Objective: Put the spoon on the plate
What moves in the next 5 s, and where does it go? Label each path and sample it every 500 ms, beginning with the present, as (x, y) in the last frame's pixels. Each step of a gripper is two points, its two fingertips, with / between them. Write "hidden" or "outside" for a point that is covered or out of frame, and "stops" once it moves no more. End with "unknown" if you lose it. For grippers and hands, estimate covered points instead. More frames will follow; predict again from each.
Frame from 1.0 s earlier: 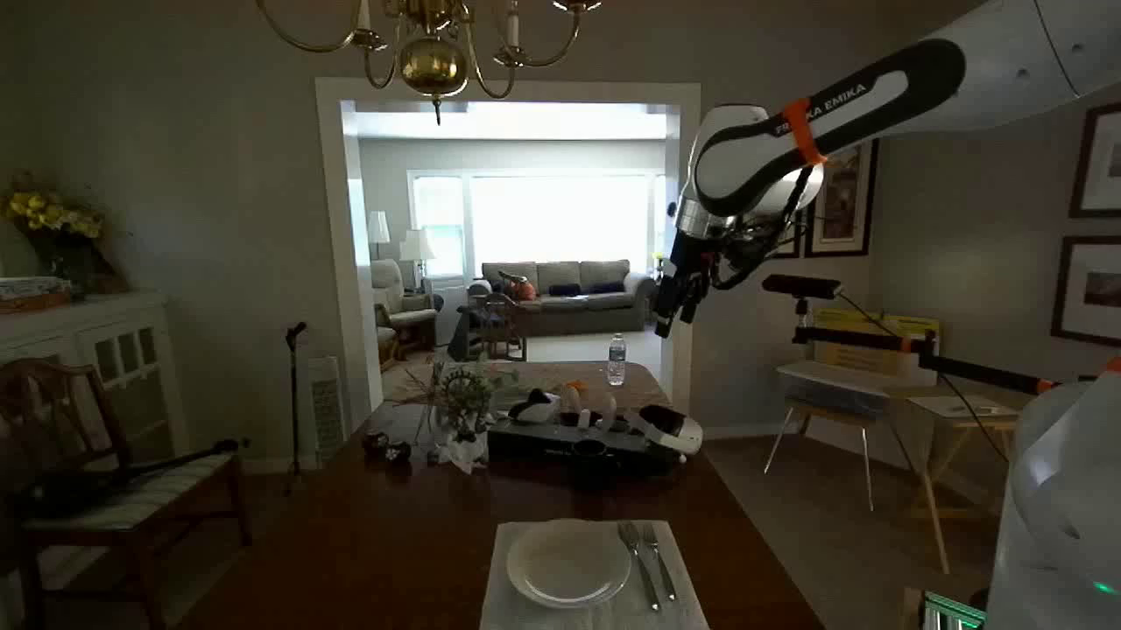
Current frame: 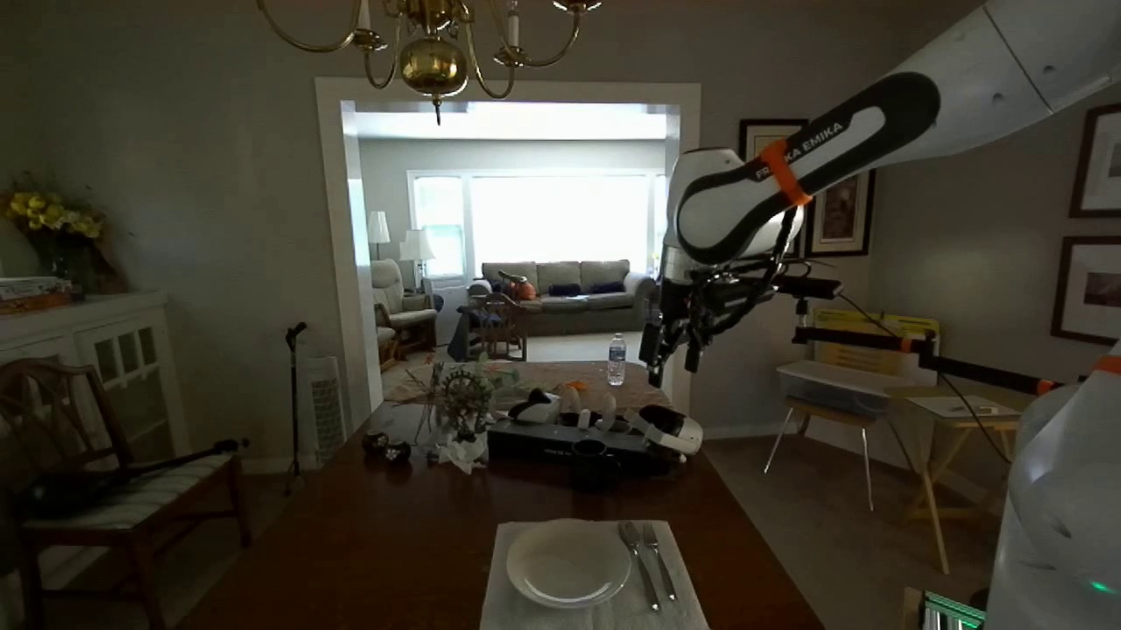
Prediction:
metal spoon: (639, 562) (639, 562) (639, 562) (639, 562) (639, 562) (639, 562) (639, 562) (639, 562) (639, 562) (642, 558) (653, 542)
gripper: (690, 369)/(658, 384) (699, 423)/(654, 433) (693, 460)/(648, 467) (690, 457)/(645, 463) (687, 493)/(643, 497) (679, 526)/(653, 528) (670, 546)/(644, 548) (655, 559)/(636, 560) stops

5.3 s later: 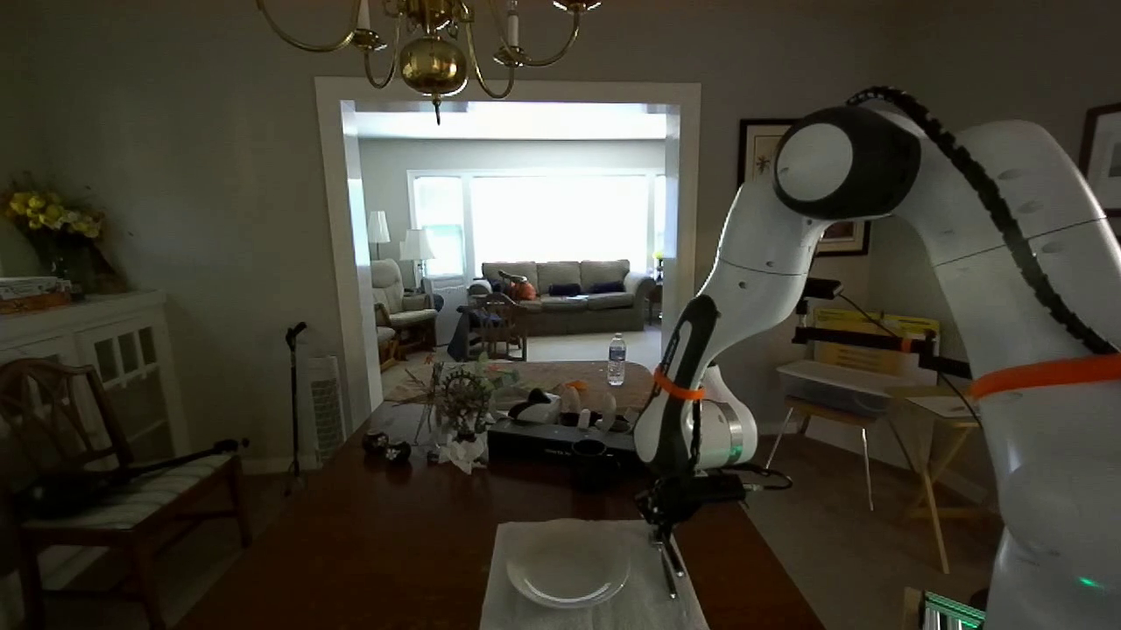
metal spoon: (660, 530) (631, 532) (601, 534) (606, 554) (605, 565) (606, 569) stops
gripper: (665, 537)/(658, 537) (620, 518)/(614, 519) (605, 536)/(599, 539) (610, 557)/(605, 560) (608, 568)/(603, 572) (611, 572)/(606, 576) (610, 574)/(605, 577) (605, 576)/(600, 580) (612, 565)/(591, 580) (620, 501)/(585, 523) (641, 449)/(596, 456)

